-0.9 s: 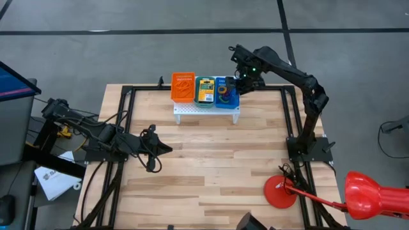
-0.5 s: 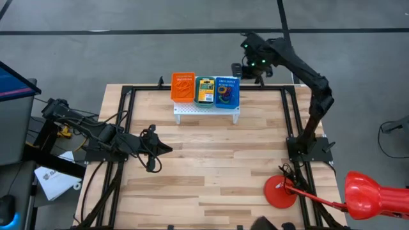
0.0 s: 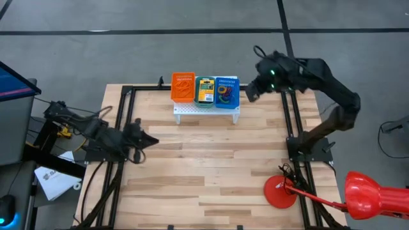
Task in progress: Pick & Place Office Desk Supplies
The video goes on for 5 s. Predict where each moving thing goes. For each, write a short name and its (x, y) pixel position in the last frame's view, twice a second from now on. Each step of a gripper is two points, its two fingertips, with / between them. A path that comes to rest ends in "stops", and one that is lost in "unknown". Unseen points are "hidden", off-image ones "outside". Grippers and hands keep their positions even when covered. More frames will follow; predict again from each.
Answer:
robot's right gripper: (249, 85)/(252, 83) (245, 120)/(247, 117) (236, 143)/(237, 140) (237, 158)/(238, 155) (242, 168)/(242, 164) (225, 176)/(225, 172) (211, 168)/(210, 164) (218, 148)/(218, 144) (236, 146)/(235, 142) (243, 147)/(243, 143) (248, 146)/(248, 142)

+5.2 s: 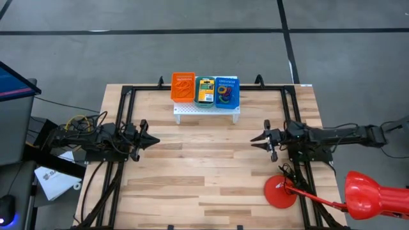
robot's right gripper: (250, 145)/(250, 141) (255, 143)/(254, 139) (257, 140)/(257, 137) stops

